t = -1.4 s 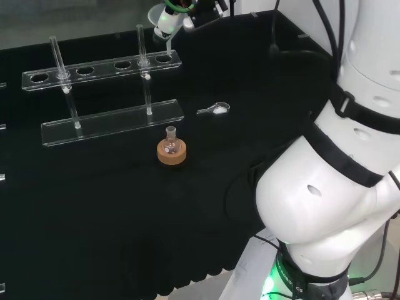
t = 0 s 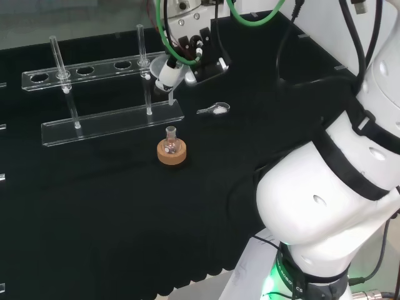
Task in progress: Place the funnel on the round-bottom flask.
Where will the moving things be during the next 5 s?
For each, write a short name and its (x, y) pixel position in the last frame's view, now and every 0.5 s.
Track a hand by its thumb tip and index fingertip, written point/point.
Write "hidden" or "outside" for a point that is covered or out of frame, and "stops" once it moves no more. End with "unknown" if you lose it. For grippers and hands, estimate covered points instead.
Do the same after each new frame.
translucent plastic funnel: (168, 77) (167, 91) (168, 98) (169, 99) (166, 103) (167, 106) (171, 107) (169, 111) (168, 114) (167, 116) (169, 112)
white and black robot hand: (159, 91)/(189, 78) (157, 104)/(187, 91) (159, 110)/(187, 97) (160, 111)/(188, 97) (157, 115)/(184, 100) (158, 116)/(184, 102) (162, 116)/(187, 102) (160, 120)/(186, 106) (159, 124)/(185, 109) (157, 127)/(183, 111) (160, 122)/(184, 107)

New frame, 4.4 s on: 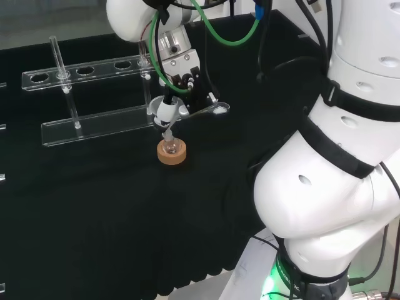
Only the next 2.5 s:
white and black robot hand: (157, 127)/(182, 111) (159, 123)/(184, 108) (162, 125)/(186, 108) (158, 128)/(184, 110) (155, 126)/(186, 110) (152, 115)/(189, 101)

